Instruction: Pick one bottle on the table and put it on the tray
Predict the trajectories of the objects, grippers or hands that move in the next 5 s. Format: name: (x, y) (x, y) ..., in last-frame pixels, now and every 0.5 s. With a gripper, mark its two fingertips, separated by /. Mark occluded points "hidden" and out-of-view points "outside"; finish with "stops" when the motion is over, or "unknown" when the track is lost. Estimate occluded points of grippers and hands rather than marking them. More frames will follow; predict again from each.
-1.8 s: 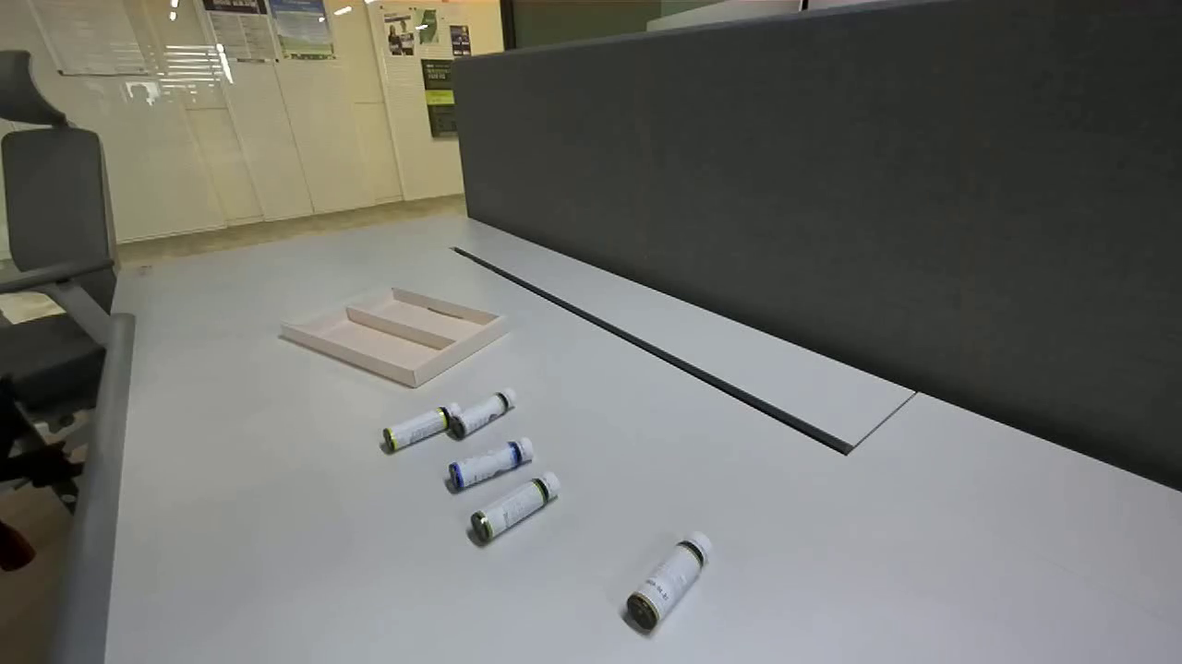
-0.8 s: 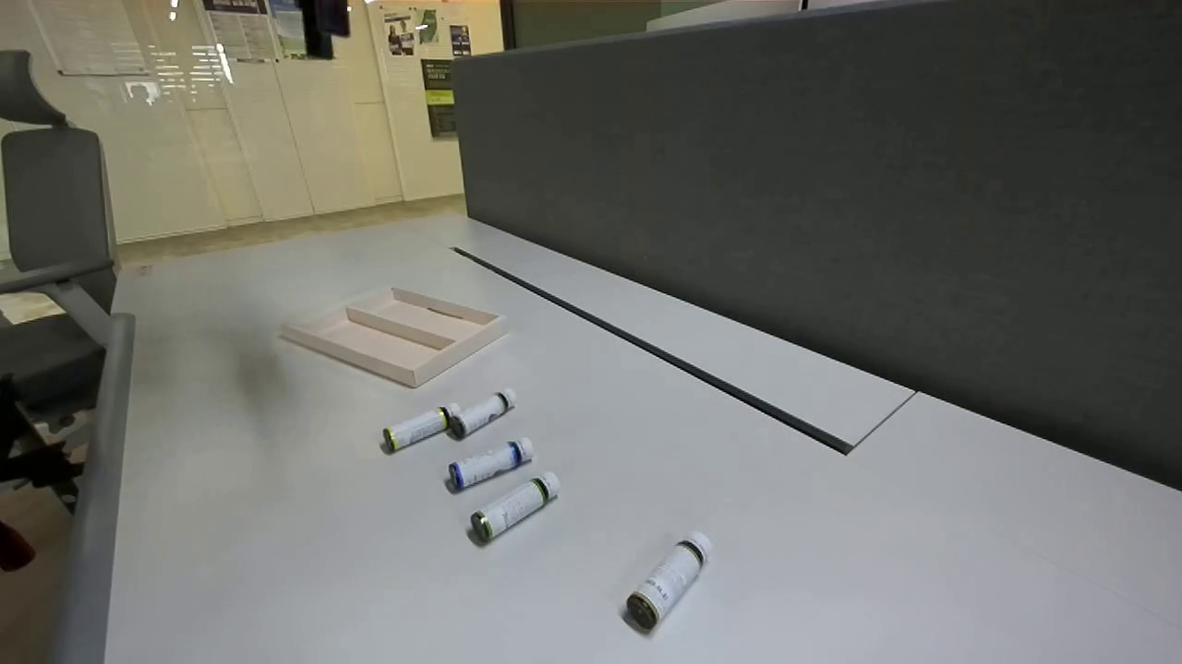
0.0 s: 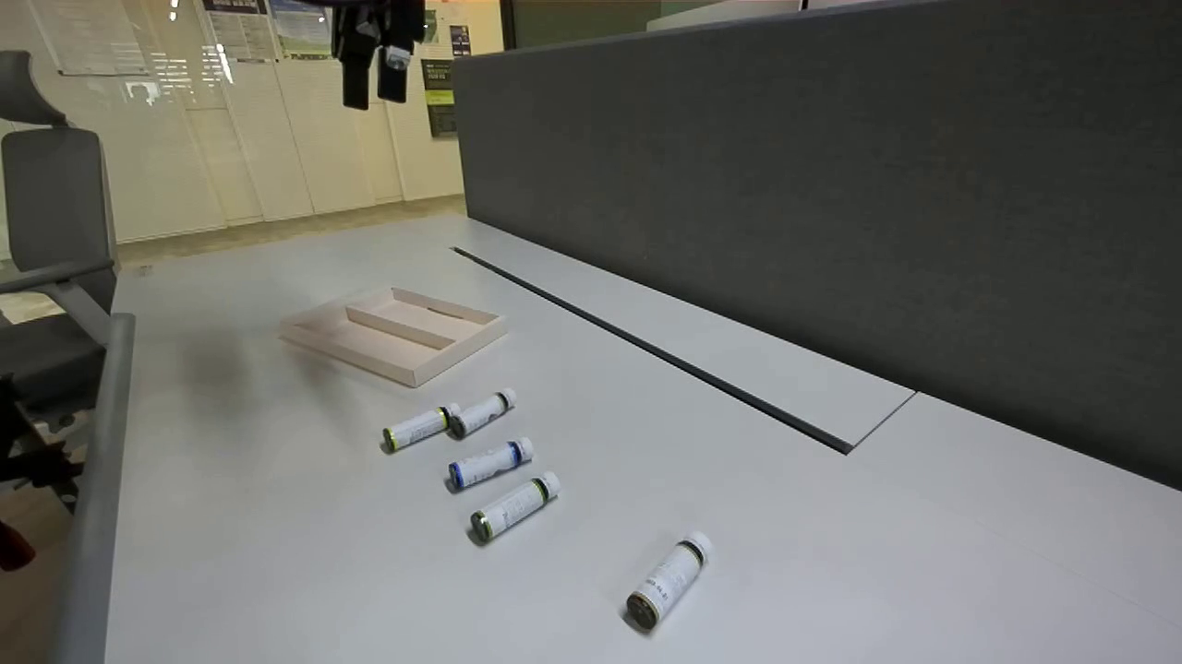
white bottle with dark green band: (482, 413) (482, 413) (482, 413) (482, 413) (482, 413) (482, 413) (480, 406) (476, 377) (465, 343) (455, 309) (457, 308)
white bottle with yellow band: (421, 428) (421, 428) (421, 428) (421, 428) (421, 428) (421, 427) (412, 422) (382, 409) (372, 405) (362, 401) (362, 401)
gripper: (394, 101)/(359, 108) (464, 197)/(415, 188) (532, 323)/(472, 298) (534, 368)/(485, 332) (527, 398)/(485, 358) (518, 412)/(487, 378) (504, 404)/(494, 392) (509, 366)/(500, 355) (505, 299)/(495, 290) (477, 288)/(466, 282) (475, 304)/(464, 299)

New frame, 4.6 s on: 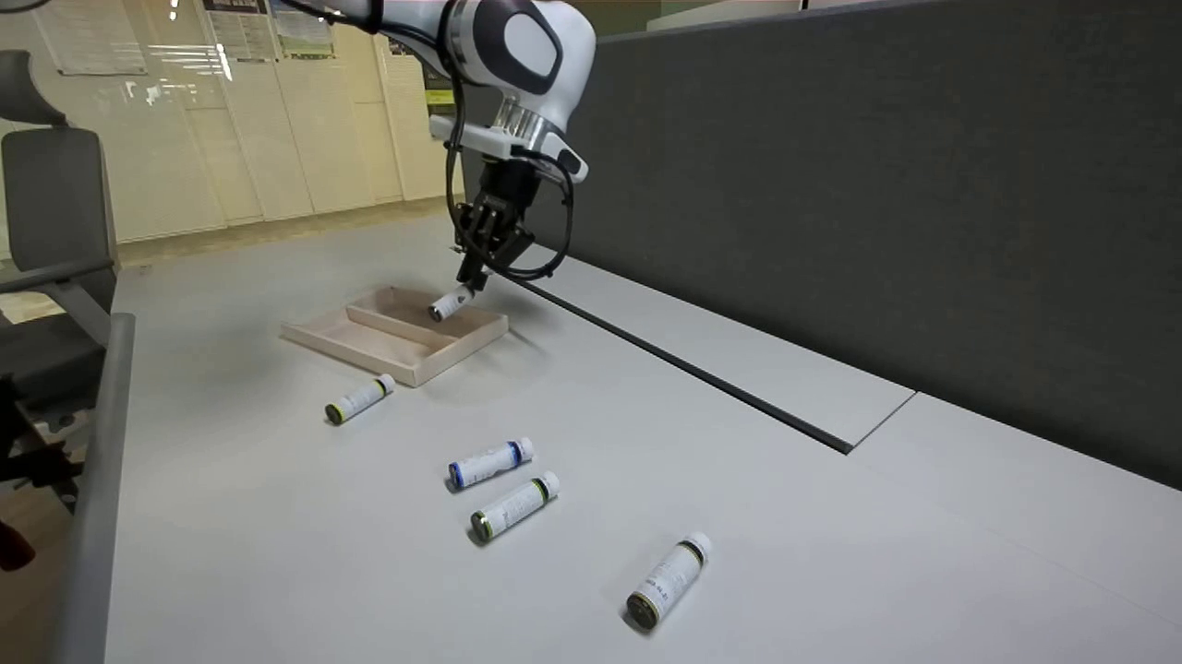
white bottle with dark green band: (452, 303) (458, 309) (464, 315) (471, 312) (476, 319) stops
gripper: (475, 290)/(465, 285) (476, 307)/(465, 302) (483, 303)/(473, 298) (491, 299)/(480, 294) (496, 306)/(485, 301) (493, 309)/(481, 303) (508, 304)/(475, 289) (520, 293)/(500, 285) (514, 291)/(513, 291) (510, 304)/(509, 304) (503, 307)/(503, 307)

